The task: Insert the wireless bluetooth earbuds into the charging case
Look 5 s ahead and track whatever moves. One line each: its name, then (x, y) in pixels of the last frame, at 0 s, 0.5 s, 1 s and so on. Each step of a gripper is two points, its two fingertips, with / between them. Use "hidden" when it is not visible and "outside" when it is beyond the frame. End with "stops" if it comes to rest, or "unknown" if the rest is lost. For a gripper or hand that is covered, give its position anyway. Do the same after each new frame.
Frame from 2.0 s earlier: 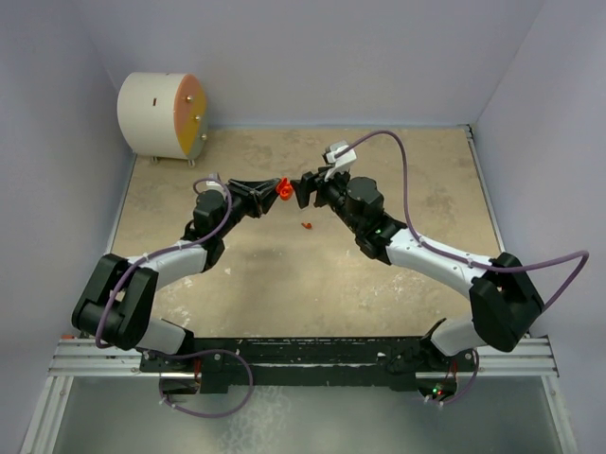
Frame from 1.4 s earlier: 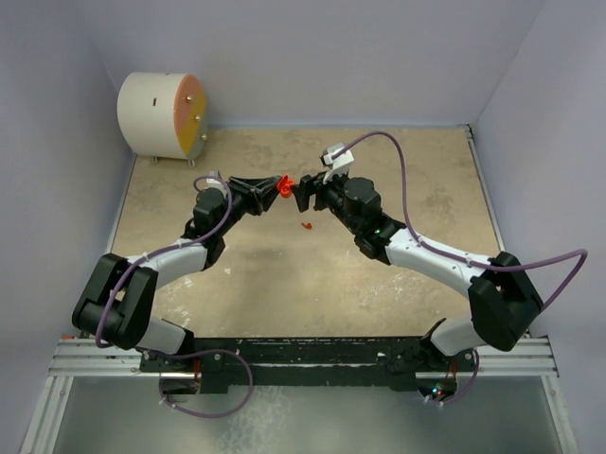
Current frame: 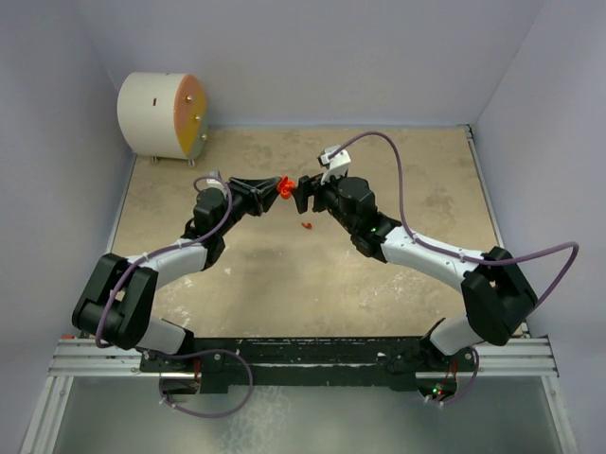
orange charging case: (286, 188) (285, 189) (285, 189) (285, 190) (285, 190) (273, 185) (260, 184) (258, 187) stops
robot's left gripper: (281, 185)/(280, 179) (281, 185)/(280, 180) (281, 186)/(281, 181) (282, 187)/(281, 181) (283, 187)/(282, 182) (270, 181)/(269, 176) (254, 181)/(253, 176) stops
robot's right gripper: (292, 188)/(318, 178) (291, 187)/(317, 176) (289, 189)/(315, 178) (288, 187)/(314, 176) (287, 187)/(313, 176) (294, 179)/(321, 169) (292, 217)/(315, 210) (291, 226)/(313, 219) (293, 229)/(314, 223) (298, 225)/(317, 220) (297, 221)/(316, 218)

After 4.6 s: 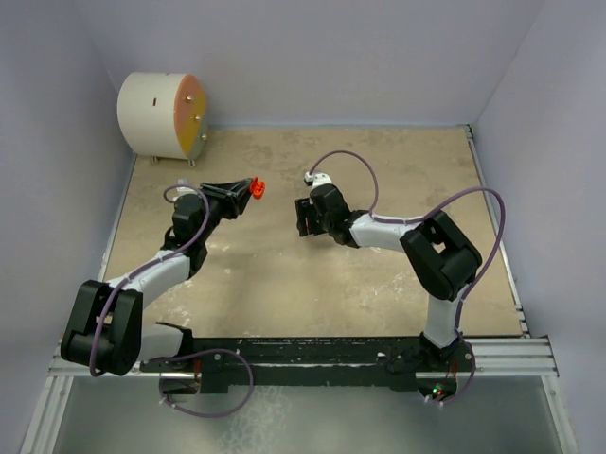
robot's right gripper: (298, 225)/(317, 220) (298, 219)/(316, 216) (292, 221)/(309, 216) (283, 224)/(300, 217) (282, 230)/(300, 222) (285, 235)/(303, 227) (286, 241)/(304, 232) (276, 212)/(294, 203) (292, 214)/(311, 208) (296, 220)/(313, 217) (298, 227)/(313, 225)

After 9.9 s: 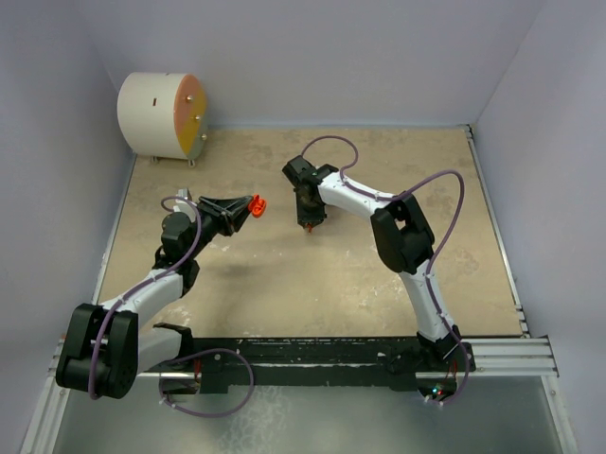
orange charging case: (257, 205) (256, 205) (254, 207) (247, 208) (258, 220) (272, 217) (284, 217) stops
orange earbud: (310, 228) (310, 228) (310, 228) hidden (309, 184) (298, 196) (290, 203) (291, 207) (289, 210) stops
robot's left gripper: (252, 203)/(251, 198) (251, 202)/(250, 197) (250, 204)/(249, 200) (239, 204)/(238, 200) (252, 216)/(251, 212) (268, 215)/(267, 210) (280, 215)/(278, 210) (283, 213)/(282, 208) stops
robot's right gripper: (306, 226)/(312, 225) (307, 226)/(311, 225) (313, 224)/(316, 224) (309, 197)/(312, 196) (308, 185)/(311, 184) (301, 195)/(304, 192) (287, 203)/(290, 201) (288, 206)/(291, 204) stops

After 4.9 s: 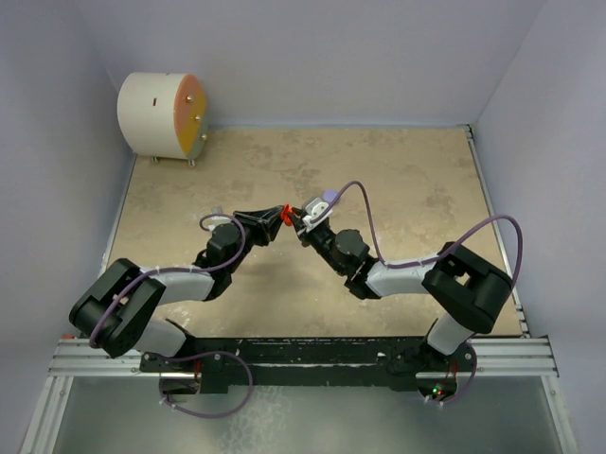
orange charging case: (286, 215) (286, 214) (285, 211) (285, 214) (283, 202) (293, 197) (294, 201) (292, 207) (284, 210) (277, 205) (275, 215)
robot's left gripper: (283, 212)/(282, 207) (283, 211)/(282, 206) (282, 210)/(281, 205) (282, 210)/(281, 205) (277, 200)/(276, 196) (287, 195)/(286, 190) (289, 198)/(287, 193) (288, 207)/(286, 202) (277, 211)/(276, 206) (269, 203)/(272, 199) (267, 211)/(271, 206)
robot's right gripper: (287, 211)/(290, 209) (287, 211)/(290, 209) (283, 214)/(290, 209) (285, 202)/(313, 188) (305, 226)/(334, 216) (294, 224)/(325, 214) (288, 213)/(320, 204) (298, 208)/(331, 203) (313, 206)/(347, 206) (323, 204)/(357, 203) (325, 205)/(360, 204)

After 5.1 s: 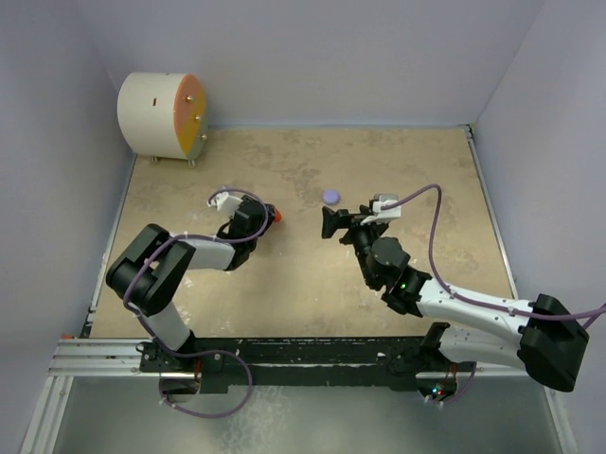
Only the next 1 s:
robot's left gripper: (266, 212)/(271, 205) (248, 219)/(261, 203) (191, 227)/(206, 206)
robot's right gripper: (325, 206)/(359, 204) (325, 208)/(359, 206) (353, 196)/(385, 203)

